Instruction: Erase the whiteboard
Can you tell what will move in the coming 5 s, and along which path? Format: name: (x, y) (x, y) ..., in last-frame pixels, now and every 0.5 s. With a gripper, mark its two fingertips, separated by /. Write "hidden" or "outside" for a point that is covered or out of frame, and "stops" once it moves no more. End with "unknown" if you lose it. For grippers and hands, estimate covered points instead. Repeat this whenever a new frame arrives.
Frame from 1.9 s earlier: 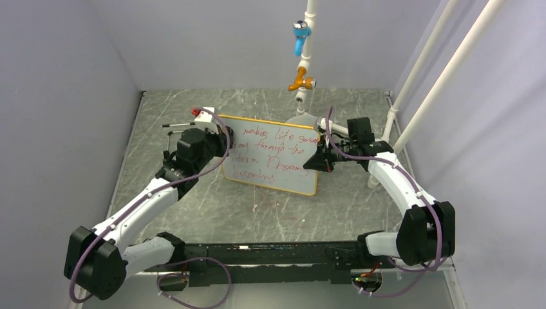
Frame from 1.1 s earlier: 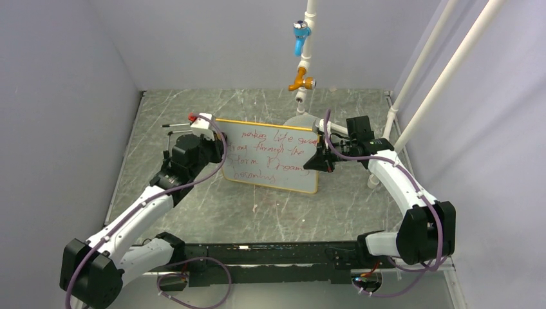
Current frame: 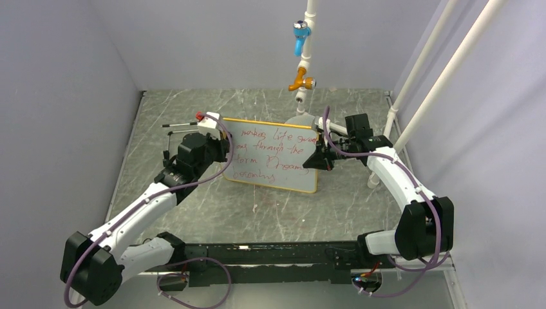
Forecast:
black and yellow eraser: (225, 143) (234, 142) (235, 140) (240, 134) (241, 132) (240, 133) (243, 135) (245, 130) (245, 134) (244, 131) (237, 133)
robot's left gripper: (227, 140)/(227, 140) (237, 141)/(237, 141) (238, 140)/(238, 140) (245, 134)/(245, 134) (243, 131)/(243, 131) (243, 128)/(243, 128) (245, 136)/(245, 136) (247, 130)/(247, 130) (245, 141)/(245, 141) (248, 128)/(248, 128) (231, 126)/(231, 126)

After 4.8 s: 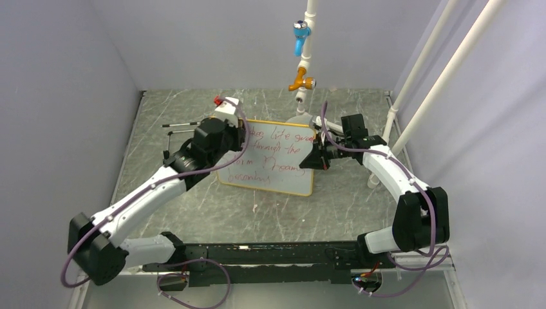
black and yellow eraser: (241, 131) (235, 135) (242, 136) (246, 130) (244, 138) (245, 136) (244, 138) (244, 139) (247, 138) stops
robot's left gripper: (243, 130)/(243, 130) (241, 140)/(241, 140) (241, 134)/(241, 134) (246, 131)/(246, 131) (243, 135)/(243, 135) (247, 139)/(247, 139) (246, 123)/(246, 123) (247, 142)/(247, 142) (252, 129)/(252, 129) (251, 139)/(251, 139) (252, 138)/(252, 138)

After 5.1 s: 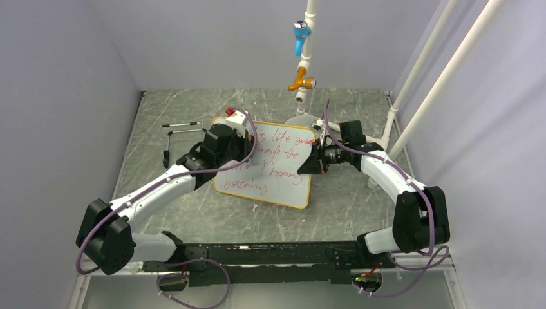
black and yellow eraser: (249, 141) (250, 138) (253, 135) (257, 127) (256, 142) (258, 130) (260, 128) (259, 132) (263, 131) (257, 135) (264, 130)
robot's left gripper: (252, 146)/(252, 146) (255, 127)/(255, 127) (254, 142)/(254, 142) (260, 129)/(260, 129) (257, 148)/(257, 148) (261, 131)/(261, 131) (259, 142)/(259, 142) (261, 133)/(261, 133) (263, 136)/(263, 136) (256, 140)/(256, 140) (265, 135)/(265, 135)

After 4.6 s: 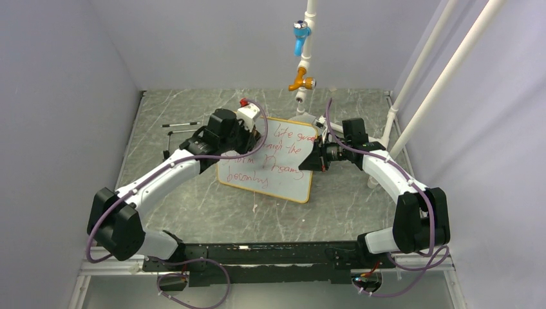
black and yellow eraser: (255, 137) (262, 130) (253, 133) (272, 127) (263, 130) (254, 133) (247, 132) (253, 132) (252, 130) (248, 128) (246, 127)
robot's left gripper: (254, 141)/(254, 141) (264, 135)/(264, 135) (253, 138)/(253, 138) (271, 130)/(271, 130) (254, 133)/(254, 133) (268, 141)/(268, 141) (252, 138)/(252, 138) (267, 139)/(267, 139) (253, 134)/(253, 134) (259, 138)/(259, 138) (253, 133)/(253, 133)

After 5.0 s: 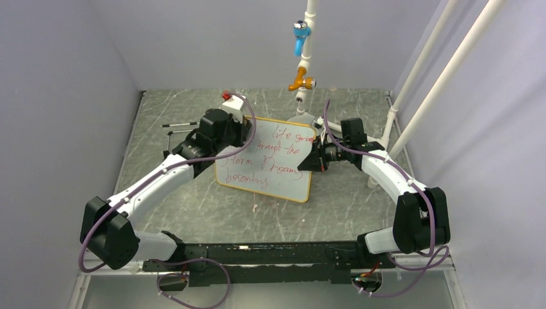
black and yellow eraser: (246, 127) (244, 121) (244, 121) (269, 125) (263, 122) (281, 123) (270, 122) (282, 128) (274, 127) (262, 125) (274, 132)
robot's left gripper: (247, 130)/(247, 130) (266, 131)/(266, 131) (241, 122)/(241, 122) (275, 131)/(275, 131) (265, 125)/(265, 125) (280, 126)/(280, 126) (272, 125)/(272, 125) (277, 130)/(277, 130) (282, 134)/(282, 134) (266, 129)/(266, 129) (278, 138)/(278, 138)

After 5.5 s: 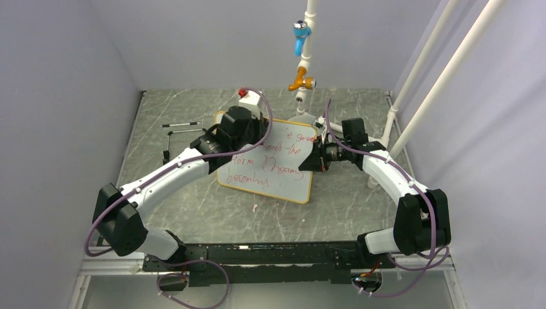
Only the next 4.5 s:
black and yellow eraser: (263, 125) (284, 136) (284, 129) (286, 126) (291, 128) (292, 130) (287, 129) (287, 130) (282, 133) (272, 129)
robot's left gripper: (264, 128)/(264, 128) (283, 140)/(283, 140) (277, 130)/(277, 130) (294, 131)/(294, 131) (284, 128)/(284, 128) (298, 140)/(298, 140) (283, 130)/(283, 130) (290, 137)/(290, 137) (273, 134)/(273, 134) (287, 141)/(287, 141)

